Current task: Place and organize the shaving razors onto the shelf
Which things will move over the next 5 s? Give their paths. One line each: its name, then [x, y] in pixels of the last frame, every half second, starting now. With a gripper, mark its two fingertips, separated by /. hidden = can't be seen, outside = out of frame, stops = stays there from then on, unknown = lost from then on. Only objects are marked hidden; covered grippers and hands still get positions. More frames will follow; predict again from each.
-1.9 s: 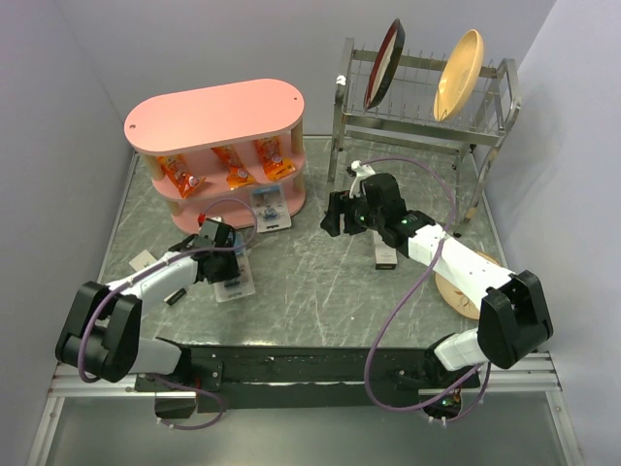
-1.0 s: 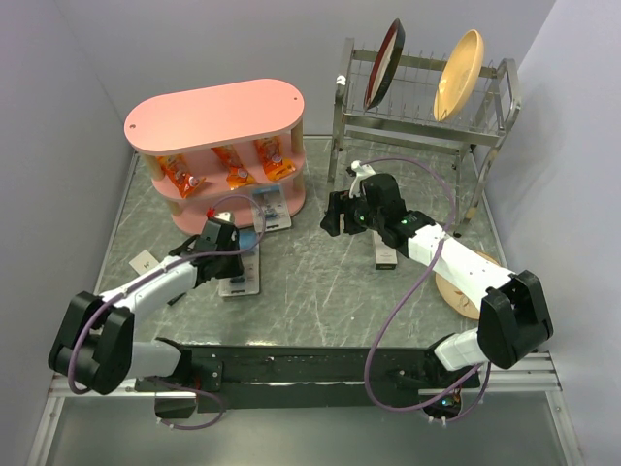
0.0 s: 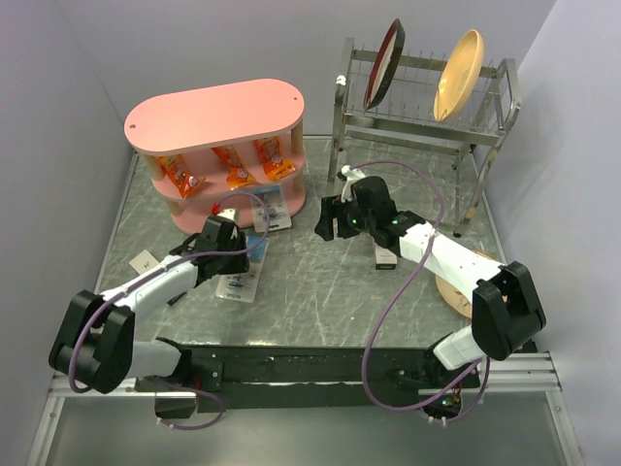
blue razor blister pack: [243, 268] [243, 269] [237, 263] [228, 255] [223, 250] [223, 249] [224, 249] [225, 246] [225, 243] [222, 235] [219, 227]
robot's left gripper: [235, 266]/[248, 265] [236, 270]/[247, 269] [254, 268]/[255, 268] [230, 255]/[230, 255] [221, 251]/[222, 251] [215, 244]/[226, 242] [236, 269]/[236, 269] [227, 286]/[227, 286] [228, 275]/[228, 275] [224, 261]/[224, 261] [223, 250]/[223, 250]

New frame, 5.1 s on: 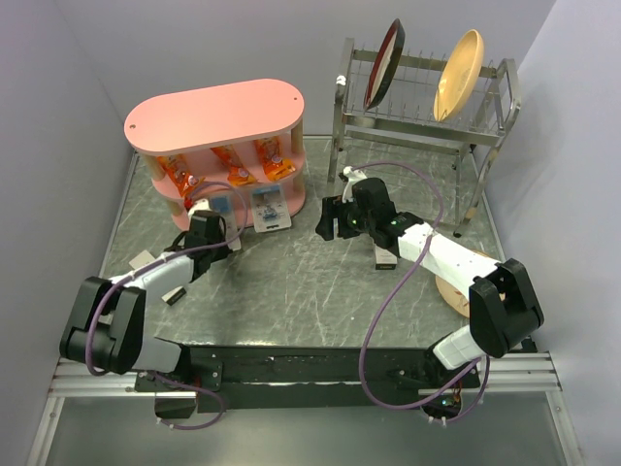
robot's left gripper: [224, 247]/[224, 247] [224, 257]/[224, 257] [223, 260]/[223, 260] [225, 252]/[225, 252] [243, 263]/[243, 263] [253, 253]/[253, 253] [225, 268]/[225, 268] [217, 252]/[217, 252] [216, 250]/[216, 250] [212, 246]/[212, 246] [207, 249]/[207, 249]

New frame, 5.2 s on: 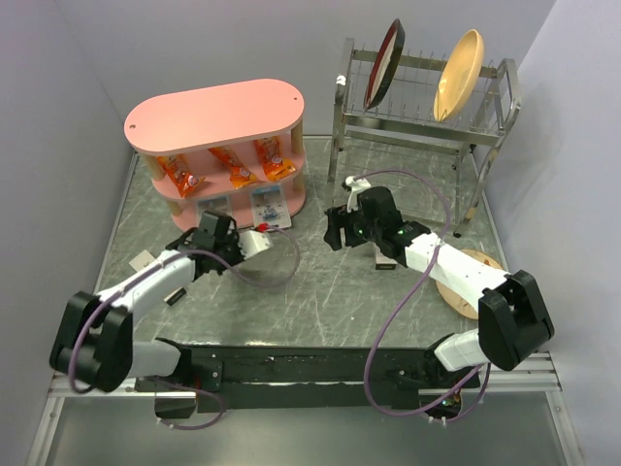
white razor box: [384, 243] [384, 243] [384, 243] [365, 259] [319, 201] [270, 116] [263, 92] [257, 74] [253, 86] [248, 104] [248, 104]
robot's left gripper: [231, 257]/[232, 258] [256, 254]/[271, 282] [254, 253]/[271, 279] [246, 243]/[266, 269] [218, 237]/[243, 261] [198, 242]/[227, 258] [199, 243]/[228, 257] [197, 243]/[226, 255] [192, 242]/[221, 252] [192, 240]/[221, 249] [178, 227]/[211, 236]
robot's right gripper: [326, 237]/[348, 230] [370, 239]/[400, 238] [375, 257]/[394, 255] [361, 277]/[380, 271] [322, 218]/[340, 203] [272, 150]/[292, 138] [257, 117]/[279, 108] [253, 108]/[274, 99] [247, 111]/[269, 101] [244, 107]/[269, 97] [253, 103]/[279, 92]

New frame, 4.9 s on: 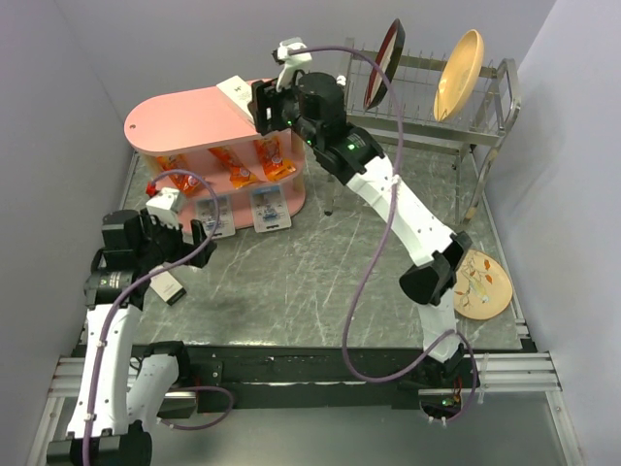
white razor box: [157, 277] [157, 277] [157, 277] [157, 277] [157, 277] [157, 277] [157, 277] [153, 266] [146, 243] [122, 189] [140, 116]
robot's left gripper: [183, 235]/[215, 243] [170, 232]/[205, 239] [160, 234]/[197, 239] [131, 234]/[172, 231] [128, 236]/[168, 229] [136, 276]/[166, 253] [155, 300]/[180, 276] [162, 296]/[182, 278] [155, 266]/[170, 252] [114, 220]/[132, 205] [141, 142]/[160, 135]
robot's right gripper: [248, 105]/[275, 95] [284, 92]/[288, 90] [283, 101]/[288, 100] [270, 117]/[276, 115] [282, 127]/[300, 120] [328, 142]/[352, 134] [338, 162]/[362, 153] [342, 160]/[367, 152] [341, 161]/[365, 153] [341, 162]/[366, 153] [346, 173]/[370, 164]

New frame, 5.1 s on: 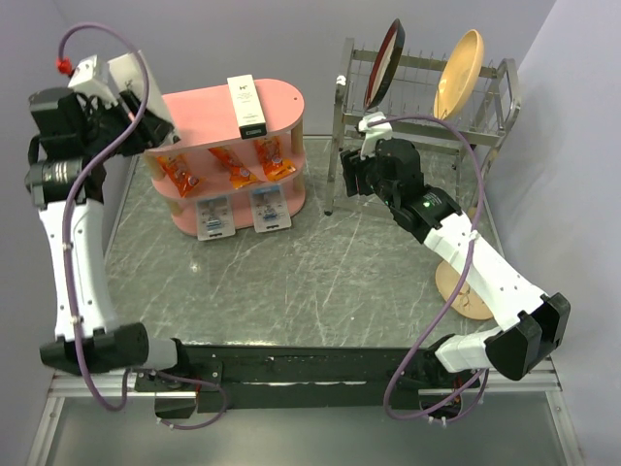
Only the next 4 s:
white razor box: [145, 99] [155, 87] [154, 102] [166, 112] [171, 116] stops
robot's left gripper: [151, 129]/[170, 124] [157, 117]/[179, 113] [155, 133]/[177, 129] [155, 126]/[179, 122] [151, 126]/[183, 121] [123, 106]/[153, 103] [148, 129]/[154, 128] [115, 140]/[155, 134] [127, 219]/[168, 212]
robot's right gripper: [346, 173]/[370, 164] [348, 174]/[372, 165] [349, 175]/[373, 167] [355, 181]/[380, 173] [354, 182]/[378, 173] [354, 181]/[378, 173] [351, 178]/[376, 171] [352, 178]/[377, 170] [347, 213]/[378, 200]

